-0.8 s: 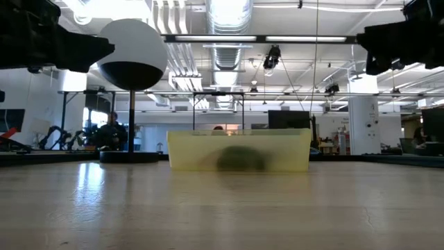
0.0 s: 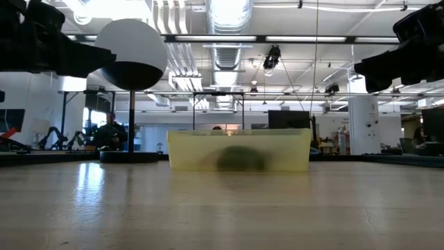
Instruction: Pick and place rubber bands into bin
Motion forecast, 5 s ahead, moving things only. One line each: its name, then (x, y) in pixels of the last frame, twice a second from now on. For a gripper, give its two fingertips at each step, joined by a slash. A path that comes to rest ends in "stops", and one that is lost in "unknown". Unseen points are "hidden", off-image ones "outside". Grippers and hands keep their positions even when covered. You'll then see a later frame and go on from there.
robot's left gripper: (115, 64)/(110, 62) (117, 64)/(113, 59) (116, 58)/(112, 52) (116, 75)/(112, 72) (117, 83)/(112, 80) (117, 86)/(113, 84) stops
robot's right gripper: (360, 65)/(354, 68) (358, 64)/(353, 67) (368, 48)/(361, 52) (366, 53)/(360, 56) stops

